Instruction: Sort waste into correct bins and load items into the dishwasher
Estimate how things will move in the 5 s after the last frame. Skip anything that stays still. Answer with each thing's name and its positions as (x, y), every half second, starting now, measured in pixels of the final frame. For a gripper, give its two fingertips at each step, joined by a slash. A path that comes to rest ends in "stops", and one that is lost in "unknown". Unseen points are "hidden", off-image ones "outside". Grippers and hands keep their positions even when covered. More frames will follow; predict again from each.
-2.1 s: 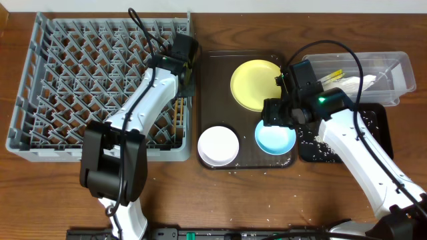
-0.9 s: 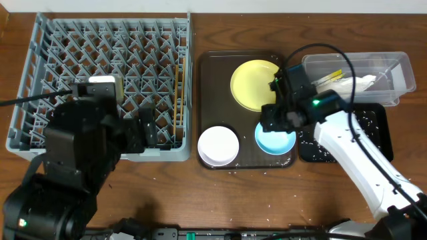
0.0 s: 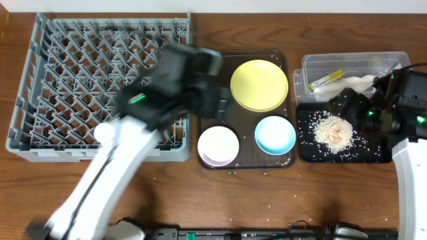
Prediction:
light blue bowl: (275, 135) (275, 135) (274, 137) (268, 127) (260, 111) hidden hidden (123, 87) (126, 85) (130, 81) (131, 80)
robot's left gripper: (203, 89)/(232, 100) (249, 110)/(264, 118) (263, 128)/(264, 128) (260, 129)/(261, 129) (206, 78)/(208, 79) (104, 61)/(105, 61) (104, 73)/(105, 73) (109, 86)/(110, 86) (118, 86)/(119, 86) (116, 77)/(116, 77) (117, 78)/(117, 78)

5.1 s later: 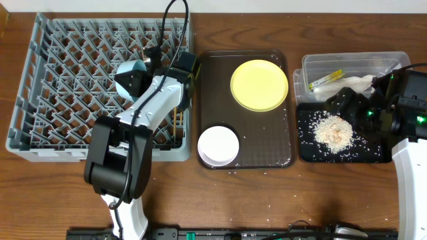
light blue bowl: (131, 80) (139, 81) (142, 86) (145, 91) stops
pale pink bowl: (218, 145) (218, 145) (218, 145) (218, 145) (222, 146) (242, 144) (244, 144) (245, 144) (246, 145) (246, 141) (194, 90)
robot's left gripper: (117, 78)/(118, 79) (122, 78)/(132, 81) (138, 82)/(155, 88) (174, 86)/(186, 87) (229, 136)/(230, 136) (257, 143)/(258, 144) (232, 134)/(247, 139) (221, 139)/(230, 142) (228, 143)/(233, 144) (229, 139)/(230, 139) (172, 83)/(173, 83)

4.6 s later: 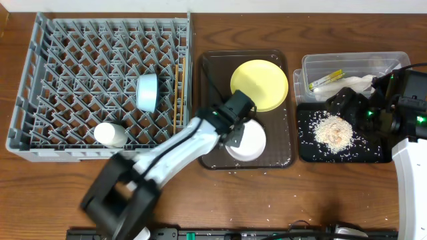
light blue bowl: (147, 93) (147, 93) hidden (147, 93) (147, 93) (147, 93) (147, 93) (150, 93) (155, 94) (157, 93) hidden
pale pink bowl: (246, 140) (181, 77) (88, 75) (86, 81) (90, 82) (95, 83) (101, 83) (106, 87) (111, 92) (113, 95) (114, 95)
robot's left gripper: (227, 130)/(228, 130) (147, 76)/(149, 77) (72, 74)/(73, 74) (72, 76)/(73, 76) (71, 79)/(72, 79) (77, 78)/(78, 78) (85, 73)/(94, 76) (86, 70)/(102, 75) (79, 65)/(104, 67) (108, 62)/(133, 64) (149, 72)/(151, 72)

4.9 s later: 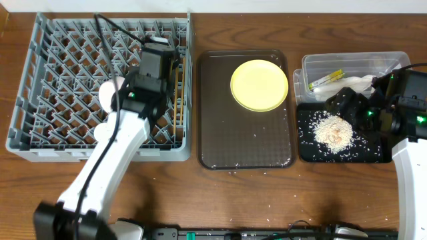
pale pink bowl: (114, 95) (114, 95) (114, 95) (114, 95) (114, 95) (118, 95) (122, 93) stops
robot's left gripper: (150, 70)/(151, 70) (162, 85)/(164, 86) (153, 77)/(154, 77) (148, 90)/(149, 90) (157, 89)/(160, 88) (112, 99)/(114, 99) (120, 88)/(121, 88) (126, 83)/(127, 83) (136, 78)/(137, 78) (135, 91)/(137, 90) (118, 85)/(120, 85)

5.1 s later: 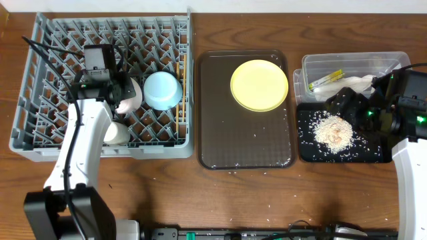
robot's left gripper: (115, 87)/(117, 87) (127, 72)/(128, 71) (141, 89)/(142, 88) (122, 104)/(124, 104) (114, 88)/(116, 88) (128, 89)/(130, 89) (129, 84)/(133, 83) (130, 89)/(150, 85) (176, 97)/(196, 100) (171, 105)/(195, 110) (168, 114)/(192, 118)
robot's right gripper: (327, 102)/(354, 122) (327, 102)/(354, 122) (327, 102)/(354, 122) (327, 102)/(354, 122) (327, 102)/(354, 122) (327, 102)/(354, 122) (327, 102)/(354, 122) (327, 102)/(354, 122) (330, 94)/(355, 116) (291, 97)/(308, 108) (265, 105)/(277, 115)

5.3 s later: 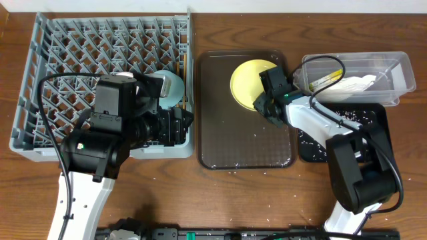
yellow plate: (259, 85) (240, 105) (246, 89) (224, 105) (152, 86) (94, 67) hidden hidden hidden hidden hidden
robot's left gripper: (167, 112)/(192, 116) (167, 110)/(193, 115) (183, 100)/(209, 109) (195, 104)/(202, 107) (151, 99)/(154, 100) (72, 72)/(77, 72) (80, 68)/(84, 69) (81, 74)/(84, 74) (81, 76)/(86, 77) (76, 73)/(79, 74) (78, 78)/(87, 79)
robot's right gripper: (261, 104)/(269, 111) (268, 111)/(268, 111) (277, 87)/(277, 87) (249, 93)/(249, 93) (254, 96)/(269, 90) (263, 91)/(282, 86) (264, 96)/(283, 91) stops

